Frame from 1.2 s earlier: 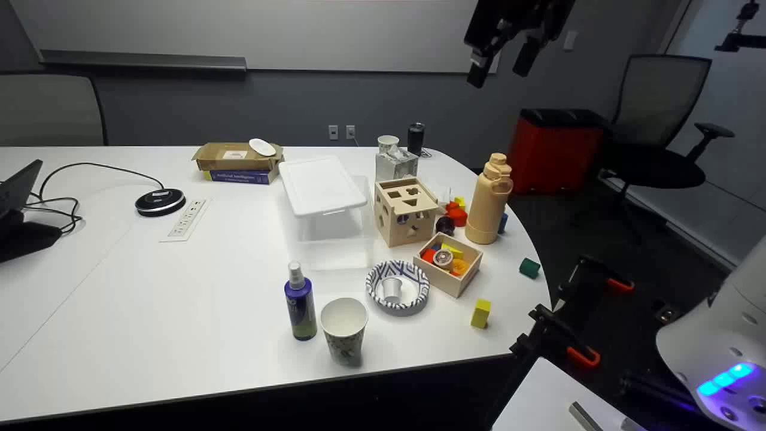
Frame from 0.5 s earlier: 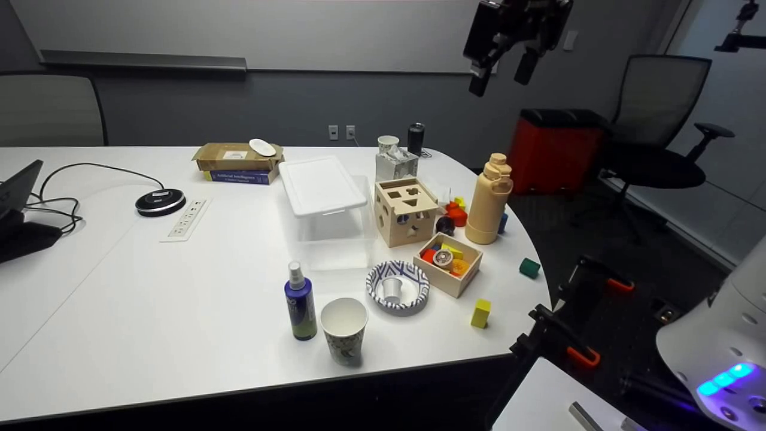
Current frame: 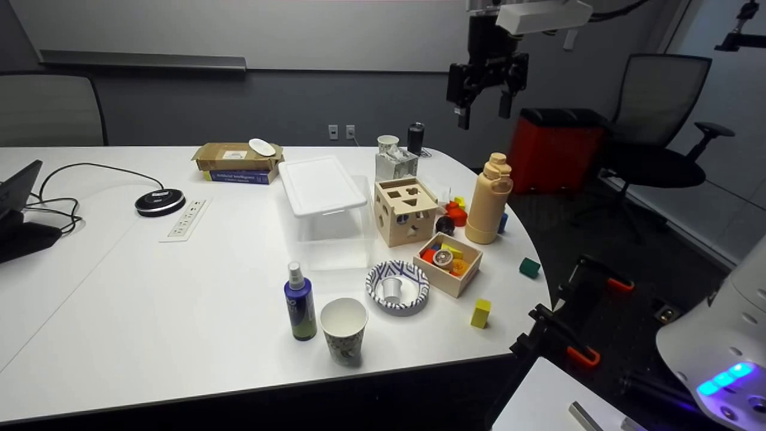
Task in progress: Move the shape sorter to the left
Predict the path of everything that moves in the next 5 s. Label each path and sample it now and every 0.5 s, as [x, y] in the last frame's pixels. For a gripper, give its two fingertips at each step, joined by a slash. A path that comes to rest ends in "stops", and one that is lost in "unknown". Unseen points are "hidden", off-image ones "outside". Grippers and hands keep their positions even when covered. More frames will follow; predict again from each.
wooden lid with shape cutouts: [407, 195] [407, 195] [407, 195] [407, 195] [407, 195] [407, 195] [407, 195] [407, 197] [409, 204] [409, 208] [408, 215]
gripper: [502, 119]/[465, 129] [492, 146]/[466, 159] [485, 158]/[471, 177] [449, 180]/[439, 200] [421, 204]/[410, 225] [414, 202]/[403, 222] [418, 202]/[407, 221] [417, 203]/[407, 223] [419, 212]/[411, 232] [422, 219]/[415, 240] [419, 224]/[413, 245]

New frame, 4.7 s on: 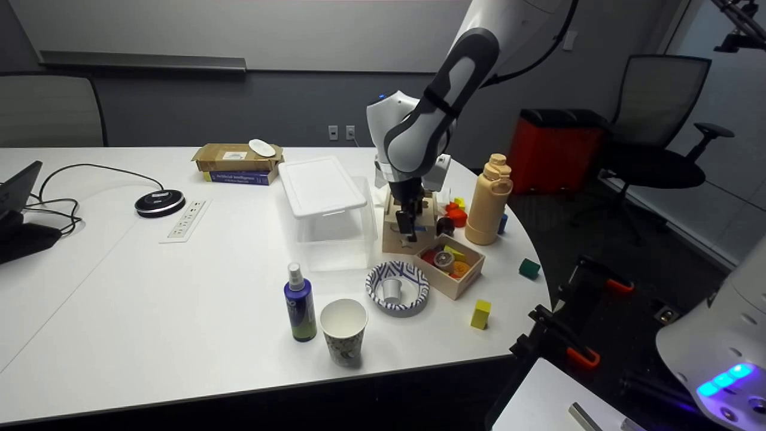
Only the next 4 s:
wooden shape sorter box: [409, 221] [409, 227] [408, 230] [408, 234] [407, 238] [407, 243] stops
wooden lid with shape cutouts: [409, 210] [408, 217] [407, 224] [408, 233] [409, 242] [414, 250] [421, 257] stops
wooden tray of colorful blocks: [449, 266] [453, 269] [455, 271] [457, 271] [460, 272] [463, 272] stops
blue patterned paper bowl: [397, 287] [395, 292] [395, 293] [395, 296] [396, 298] [397, 304] [399, 312] stops
white coffee pod: [391, 289] [387, 293] [388, 295] [387, 296] [387, 298] [387, 304] [389, 312] stops
foil-topped coffee pod: [444, 261] [449, 265] [452, 266] [455, 267] [457, 268] [461, 268] stops
gripper: [421, 220]/[414, 240] [419, 226]/[414, 247] [419, 232]/[416, 254] [419, 238]/[417, 261] [420, 248]/[419, 270] [424, 252]/[424, 273] [432, 256]/[434, 275] [443, 264]/[446, 282] [435, 238]/[436, 258]

